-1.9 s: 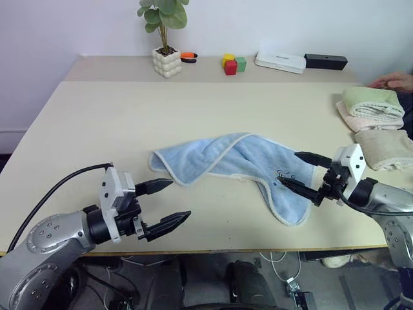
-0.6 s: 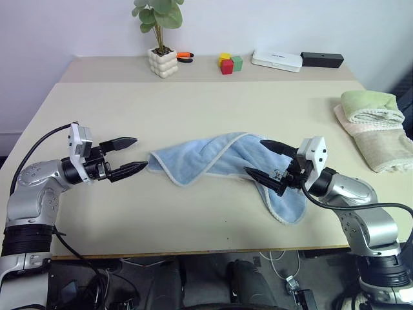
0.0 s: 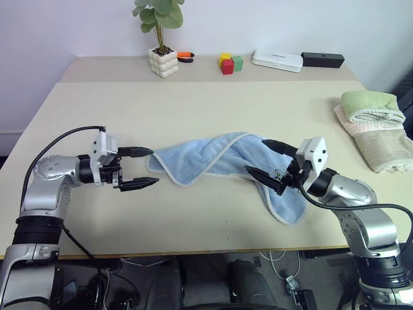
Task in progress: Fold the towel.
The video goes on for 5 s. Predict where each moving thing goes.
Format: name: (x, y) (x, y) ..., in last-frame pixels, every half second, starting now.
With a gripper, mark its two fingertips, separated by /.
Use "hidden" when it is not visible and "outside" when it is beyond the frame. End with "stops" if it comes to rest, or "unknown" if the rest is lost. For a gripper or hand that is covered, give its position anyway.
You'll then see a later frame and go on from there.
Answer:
light blue towel: (242, 167) (242, 167) (242, 167) (242, 167) (243, 166) (244, 166) (236, 150) (204, 98) (194, 132) (194, 162) (196, 164)
left gripper: (154, 152)/(159, 180) (177, 164)/(176, 194) (182, 169)/(182, 186) (187, 174)/(187, 178) (181, 164)/(182, 167) (177, 160)/(179, 163) (158, 132)/(160, 134) (122, 66)/(124, 69) (118, 124)/(121, 127) (103, 163)/(105, 166) (107, 155)/(109, 158)
right gripper: (261, 141)/(245, 166) (262, 140)/(244, 165) (279, 130)/(256, 151) (296, 119)/(267, 138) (299, 133)/(280, 144) (298, 147)/(290, 152) (298, 133)/(295, 133) (290, 70)/(287, 72) (277, 139)/(273, 144) (286, 183)/(283, 188) (287, 168)/(284, 173)

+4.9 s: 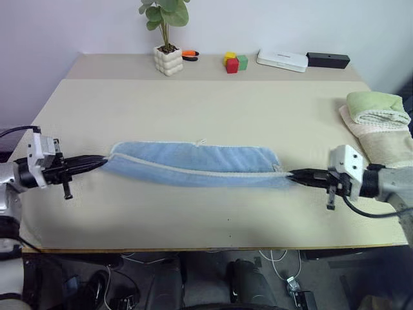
light blue towel: (196, 165) (194, 161) (193, 158) (194, 158) (193, 158) (193, 158) (190, 159) (188, 160) (188, 160) (190, 159) (195, 159)
left gripper: (106, 157)/(108, 160) (112, 145)/(114, 148) (117, 136)/(119, 138) (119, 140)/(124, 144) (107, 128)/(117, 132) (138, 124)/(144, 125) (135, 134)/(138, 135) (122, 134)/(135, 138) (133, 130)/(147, 145) (139, 131)/(150, 152) (138, 135)/(149, 157)
right gripper: (288, 171)/(286, 176) (279, 156)/(277, 161) (272, 141)/(270, 145) (268, 141)/(266, 146) (276, 126)/(265, 138) (260, 126)/(253, 133) (268, 140)/(265, 142) (286, 136)/(284, 140) (283, 153)/(286, 164) (276, 165)/(281, 179) (277, 161)/(280, 170)

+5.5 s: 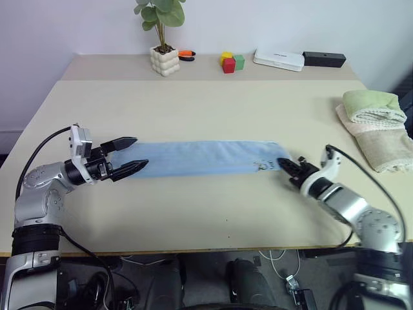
light blue towel: (199, 159) (219, 161) (213, 161) (204, 162) (199, 163) stops
left gripper: (137, 139)/(149, 161) (139, 136)/(151, 157) (137, 139)/(149, 163) (137, 141)/(149, 166) (138, 142)/(150, 167) (139, 142)/(151, 167) (141, 144)/(153, 168) (143, 146)/(155, 169) (141, 151)/(154, 170) (136, 167)/(146, 173) (140, 173)/(145, 172)
right gripper: (277, 158)/(279, 162) (292, 155)/(293, 159) (249, 158)/(248, 160) (220, 166)/(218, 168) (213, 164)/(206, 169) (215, 162)/(199, 176) (215, 156)/(205, 165) (214, 151)/(211, 154) (216, 142)/(204, 154) (231, 135)/(219, 161) (243, 140)/(235, 172)

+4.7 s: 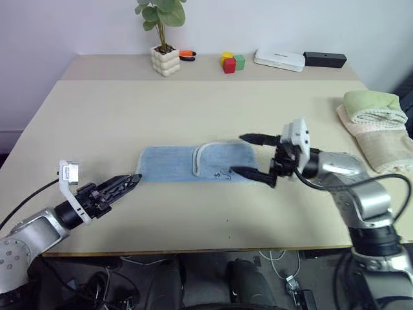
light blue towel: (198, 163) (198, 163) (199, 163) (211, 162) (225, 159) (231, 160) stops
left gripper: (134, 176)/(142, 174) (143, 171)/(147, 170) (146, 167)/(148, 166) (161, 150)/(163, 150) (221, 150)/(223, 151) (251, 159)/(256, 164) (256, 166)/(270, 181) (254, 132)/(265, 143) (228, 123)/(232, 123) (225, 145)/(228, 145) (218, 143)/(221, 144)
right gripper: (239, 137)/(230, 168) (245, 142)/(238, 174) (247, 138)/(237, 170) (283, 143)/(272, 171) (293, 148)/(279, 174) (300, 148)/(283, 173) (301, 146)/(283, 171) (283, 119)/(266, 132) (247, 119)/(244, 120) (248, 147)/(245, 149) (254, 147)/(251, 149)

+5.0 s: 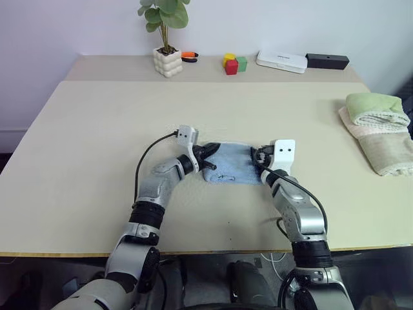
light blue towel: (232, 163) (229, 162) (230, 162) (229, 161) (227, 161) (270, 150) (326, 166) (338, 172) (329, 171) stops
left gripper: (218, 143)/(221, 144) (198, 114)/(217, 120) (170, 124)/(185, 140) (157, 145)/(162, 170) (155, 141)/(162, 166) (166, 138)/(174, 162) (188, 132)/(193, 156) (190, 137)/(191, 163) (191, 137)/(194, 164) (192, 137)/(196, 163) (182, 142)/(188, 168)
right gripper: (254, 147)/(251, 149) (272, 126)/(253, 125) (272, 136)/(255, 138) (252, 167)/(243, 162) (244, 166)/(240, 164) (287, 156)/(285, 153) (339, 174)/(336, 172) (347, 182)/(343, 182) (339, 176)/(336, 177) (378, 176)/(374, 176) (368, 142)/(362, 150)

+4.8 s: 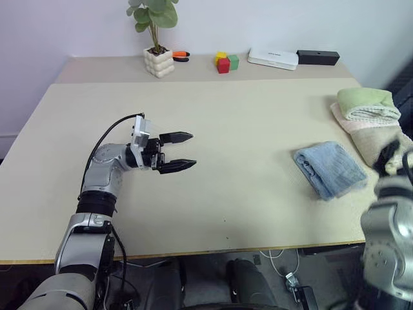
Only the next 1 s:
left gripper: (193, 136)/(197, 161) (165, 151)/(174, 177) (138, 167)/(151, 193)
right gripper: (398, 141)/(393, 143) (322, 143)/(316, 159) (245, 145)/(239, 174)

